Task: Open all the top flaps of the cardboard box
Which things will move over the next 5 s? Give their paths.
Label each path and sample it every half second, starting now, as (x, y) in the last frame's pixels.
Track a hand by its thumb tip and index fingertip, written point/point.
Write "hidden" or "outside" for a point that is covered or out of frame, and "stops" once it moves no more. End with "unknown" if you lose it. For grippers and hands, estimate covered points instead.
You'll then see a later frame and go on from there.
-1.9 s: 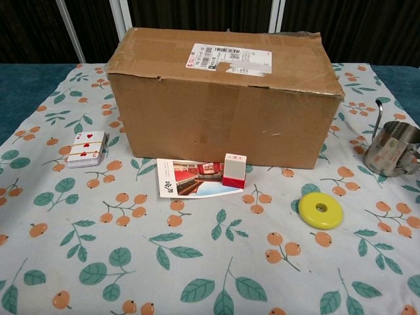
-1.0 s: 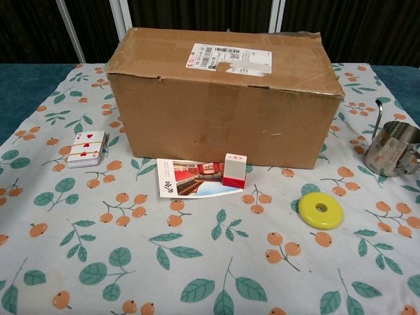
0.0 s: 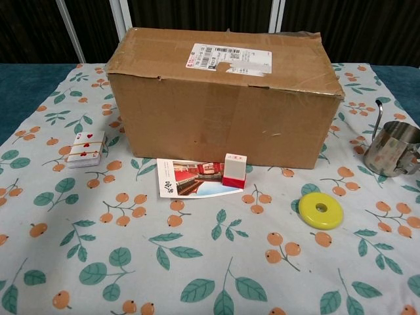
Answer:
brown cardboard box: (224, 97) (224, 97) (224, 97) (224, 97) (224, 94) (224, 85) (227, 83) (225, 97) (222, 111) stops
left robot hand: outside (105, 8)/(115, 0) (152, 14)/(167, 3) (167, 33)/(191, 14) (166, 26)/(191, 8) outside outside (156, 19)/(186, 17) outside outside outside

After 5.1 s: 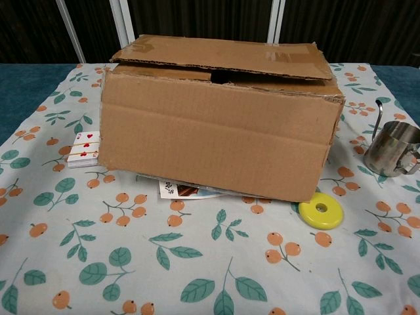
brown cardboard box: (221, 114) (221, 114) (221, 114) (221, 114) (221, 104) (222, 101) (222, 103) (221, 114) stops
right robot hand: outside (323, 81)/(326, 37) (304, 83)/(301, 41) (301, 84)/(299, 43) (291, 35)/(293, 10) outside outside outside (332, 12)/(335, 0) outside outside

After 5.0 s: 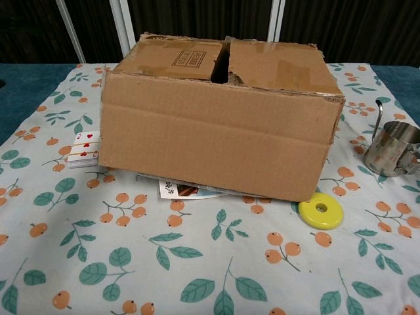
brown cardboard box: (221, 114) (221, 114) (221, 114) (220, 114) (217, 115) (216, 113) (213, 111) (207, 110) (214, 114) stops
left robot hand: (4, 83)/(38, 30) (146, 24)/(180, 30) (229, 45)/(258, 64) (237, 68)/(254, 86) (220, 73)/(235, 80) (213, 41)/(228, 58) outside outside outside outside outside

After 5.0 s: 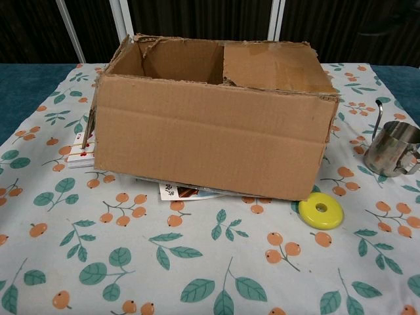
brown cardboard box: (215, 115) (215, 115) (215, 115) (215, 115) (215, 115) (215, 115) (216, 113) (224, 111) (246, 96) (265, 81) (241, 98)
right robot hand: (359, 31)/(350, 3) (236, 4)/(211, 14) (200, 58)/(182, 68) (211, 75)/(197, 84) (225, 71)/(216, 78) (233, 54)/(226, 63) (250, 16)/(243, 21) outside outside outside outside

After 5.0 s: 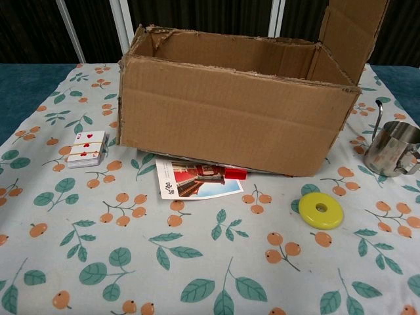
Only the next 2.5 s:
brown cardboard box: (241, 98) (238, 99) (237, 99) (235, 103) stops

